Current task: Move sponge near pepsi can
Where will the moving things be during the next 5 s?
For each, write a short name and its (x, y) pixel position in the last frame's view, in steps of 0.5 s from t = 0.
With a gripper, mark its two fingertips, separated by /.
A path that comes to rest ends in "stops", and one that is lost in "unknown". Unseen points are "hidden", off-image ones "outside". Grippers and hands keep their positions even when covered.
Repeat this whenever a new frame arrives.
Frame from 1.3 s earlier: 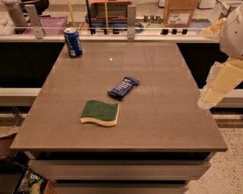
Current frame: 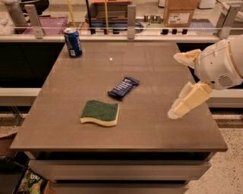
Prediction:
robot gripper: (171, 115)/(175, 56) (159, 118)/(166, 60) (152, 119)/(160, 62) (148, 120)/(155, 65) (142, 124)/(148, 71) (135, 127)/(141, 76) (126, 128)/(131, 79) (117, 130)/(123, 82) (110, 135)/(116, 88) (103, 137)/(109, 93) (100, 130)/(105, 99)

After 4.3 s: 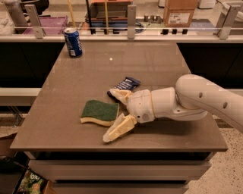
green and yellow sponge: (100, 113) (100, 113) (98, 113) (97, 110) (97, 108) (97, 89) (97, 68) (100, 56) (103, 44) (102, 41) (100, 43)
robot gripper: (105, 139)/(111, 91) (101, 132)/(106, 97) (99, 126)/(103, 101) (99, 123)/(102, 99) (100, 119)/(102, 97) (99, 98)/(103, 78) (99, 75)/(106, 58) (101, 63)/(109, 48) (103, 51)/(113, 38) (103, 48)/(113, 35) (99, 49)/(110, 37)

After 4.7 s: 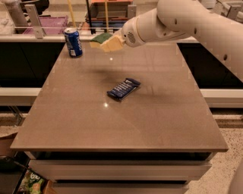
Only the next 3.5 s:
green and yellow sponge: (102, 41) (99, 43) (96, 47) (94, 50) (92, 52) (92, 54) stops
robot gripper: (102, 47)/(112, 35) (98, 50)/(109, 38) (95, 53)/(106, 42) (92, 56)/(103, 45) (90, 57)/(100, 47) (90, 59)/(100, 49) stops

